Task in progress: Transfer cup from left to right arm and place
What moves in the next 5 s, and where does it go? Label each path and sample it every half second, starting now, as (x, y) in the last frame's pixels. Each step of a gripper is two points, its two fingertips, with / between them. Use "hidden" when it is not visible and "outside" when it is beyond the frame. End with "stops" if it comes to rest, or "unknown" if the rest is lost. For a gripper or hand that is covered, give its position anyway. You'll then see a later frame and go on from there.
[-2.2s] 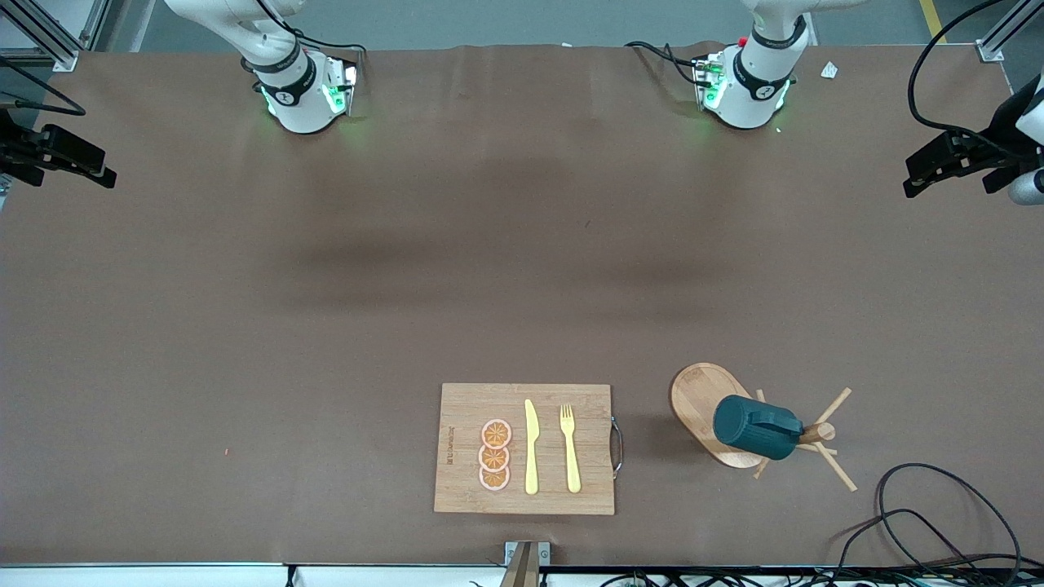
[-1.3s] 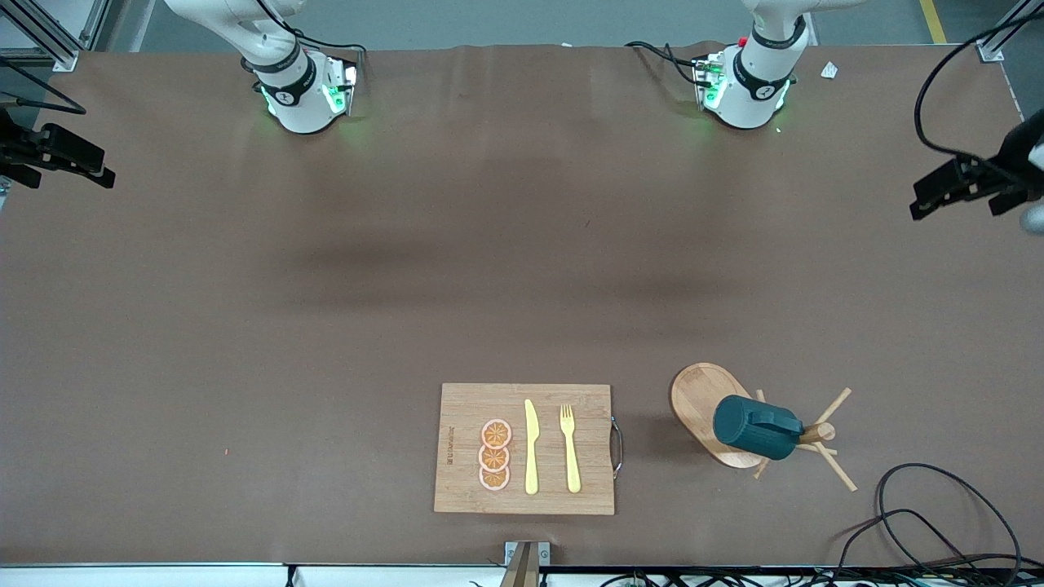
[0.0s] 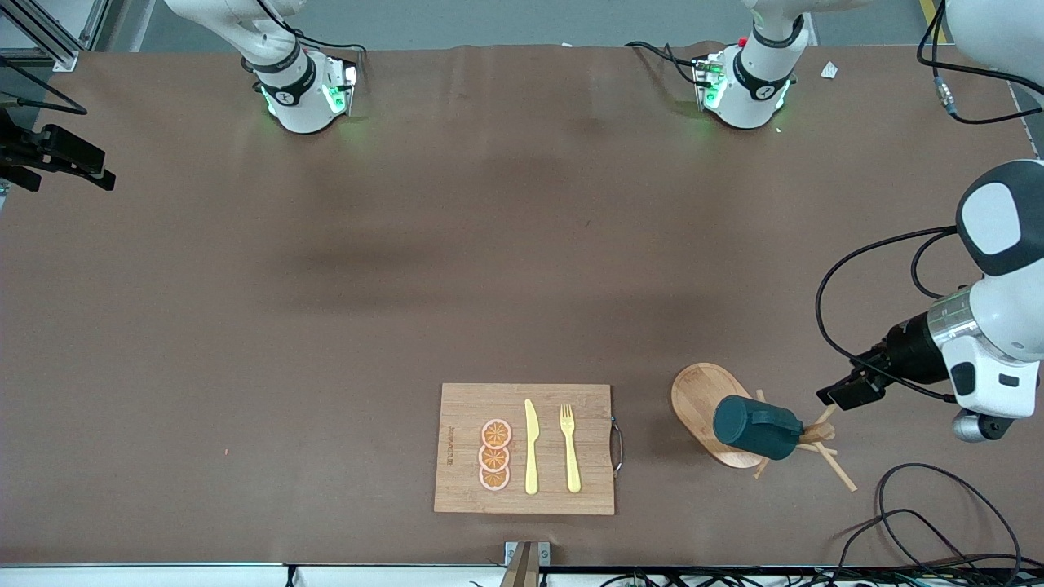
dark teal cup: (757, 427) (757, 427) (757, 427) (756, 428) (755, 430) (754, 432) (740, 424) (699, 397) (619, 358) (512, 316) (437, 288)
robot's left gripper: (823, 397)/(854, 366) (808, 423)/(818, 385) (796, 426)/(802, 388) (785, 431)/(787, 394) (778, 430)/(780, 397) (774, 422)/(775, 406) (760, 416)/(760, 404) (729, 386)/(730, 373) (632, 334)/(637, 323) (491, 276)/(502, 271) (439, 264)/(450, 264)
robot's right gripper: (42, 185)/(111, 184) (42, 185)/(111, 184) (42, 185)/(111, 184) (40, 184)/(109, 183) (35, 184)/(104, 183) (34, 184)/(104, 183) (34, 184)/(104, 183) (34, 184)/(104, 183) (32, 185)/(101, 185) (39, 222)/(103, 226) (43, 259)/(103, 263)

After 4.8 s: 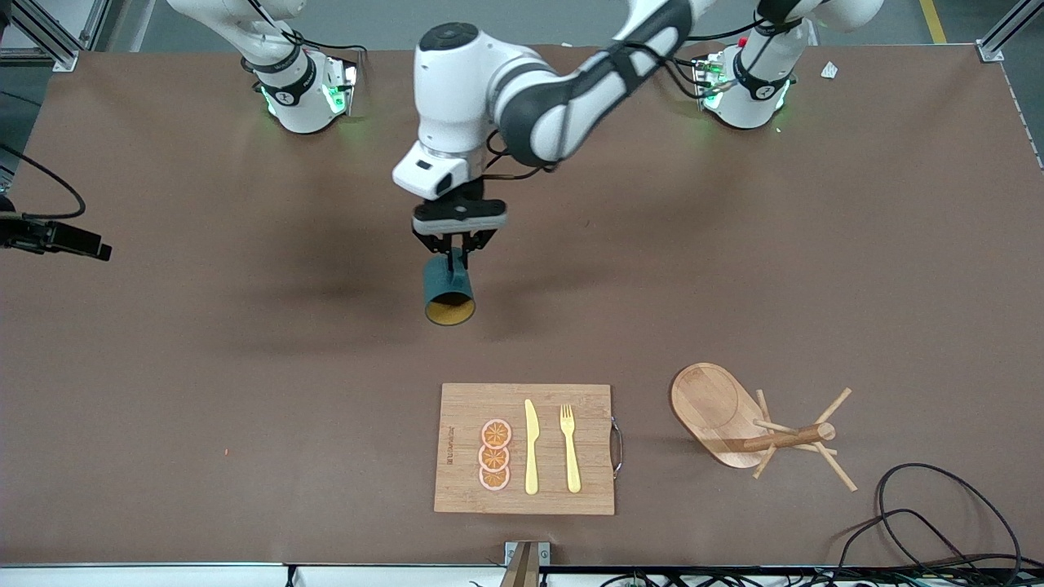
dark teal cup: (449, 290) (419, 283) (413, 274) (411, 270) (410, 266) (409, 263) (409, 263) (409, 263) (401, 260) (391, 257) (332, 267)
robot's left gripper: (452, 266)/(464, 265) (424, 257)/(433, 258) (424, 252)/(433, 253) (418, 232)/(449, 233) (439, 207)/(479, 195) (480, 231)/(522, 207) (555, 284)/(603, 255) (661, 323)/(718, 297) (818, 333)/(887, 313) (938, 300)/(1014, 286) (967, 278)/(1042, 270)
robot's right gripper: (46, 247)/(106, 253) (48, 267)/(106, 271) (133, 286)/(181, 298) (222, 288)/(263, 305) (301, 268)/(339, 291) (337, 251)/(372, 273) (372, 239)/(407, 259) (377, 237)/(411, 254) (395, 243)/(407, 249) (386, 250)/(388, 250) (309, 278)/(311, 277)

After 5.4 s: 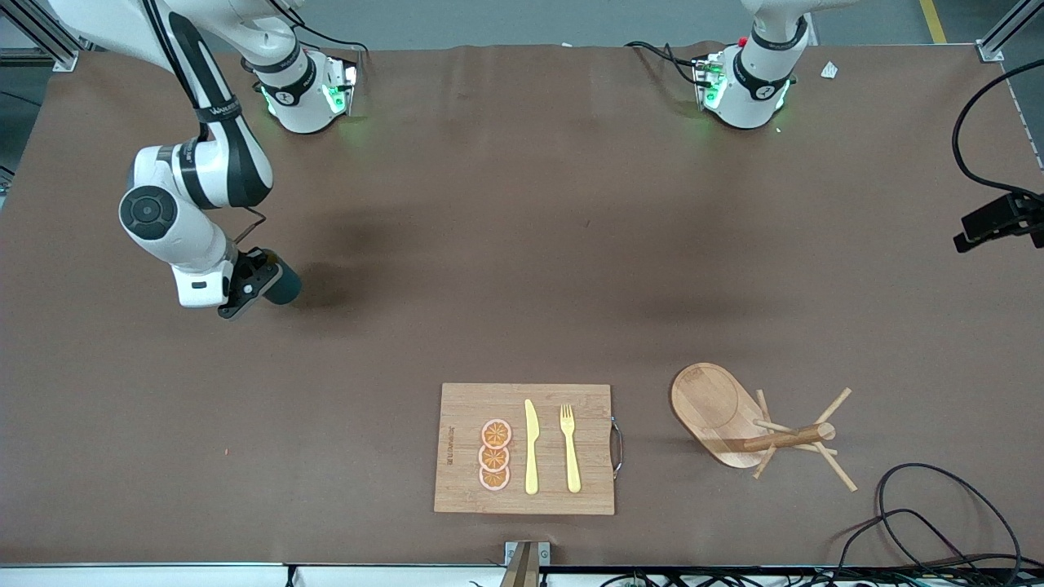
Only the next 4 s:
dark teal cup: (272, 279) (243, 285) (222, 294) (231, 304) stops
robot's left gripper: (960, 247)/(1033, 242) (942, 207)/(1013, 204) (888, 205)/(958, 203) (874, 204)/(944, 204) (877, 200)/(947, 199) (880, 201)/(951, 200) (882, 209)/(953, 207) (888, 210)/(959, 207) (894, 209)/(966, 206)
robot's right gripper: (252, 290)/(254, 289) (220, 299)/(222, 297) (201, 308)/(203, 306) (210, 320)/(212, 319) (213, 323)/(218, 318) (194, 324)/(222, 293) (145, 306)/(195, 286) (109, 275)/(166, 273) (67, 259)/(130, 261)

